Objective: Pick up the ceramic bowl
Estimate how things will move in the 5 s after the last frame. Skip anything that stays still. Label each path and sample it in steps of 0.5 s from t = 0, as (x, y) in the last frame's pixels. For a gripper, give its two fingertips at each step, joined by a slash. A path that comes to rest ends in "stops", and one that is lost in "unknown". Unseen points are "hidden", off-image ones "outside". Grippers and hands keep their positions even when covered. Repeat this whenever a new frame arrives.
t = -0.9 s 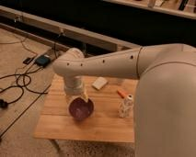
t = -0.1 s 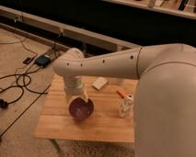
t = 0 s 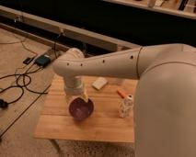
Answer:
robot's right gripper: (69, 104)/(88, 102) (69, 104)/(88, 102) (69, 104)/(88, 102) (69, 104)/(88, 102) (69, 104)/(88, 102) (69, 104)/(88, 102) (69, 104)/(88, 102) (69, 104)/(88, 102) (71, 105)/(90, 103) (75, 106)/(93, 105) (79, 110)/(97, 108)

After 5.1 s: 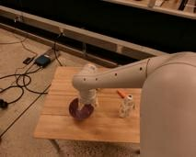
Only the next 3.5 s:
purple ceramic bowl: (81, 109) (81, 109) (81, 109) (81, 109) (81, 109) (82, 109) (79, 108) (77, 103)
robot's right gripper: (80, 110)/(98, 109) (82, 110)/(99, 109) (83, 110)/(100, 109) (83, 110)/(100, 109) (85, 111)/(100, 110) (91, 113)/(96, 112) (89, 109)/(91, 109) (89, 104)/(90, 104)

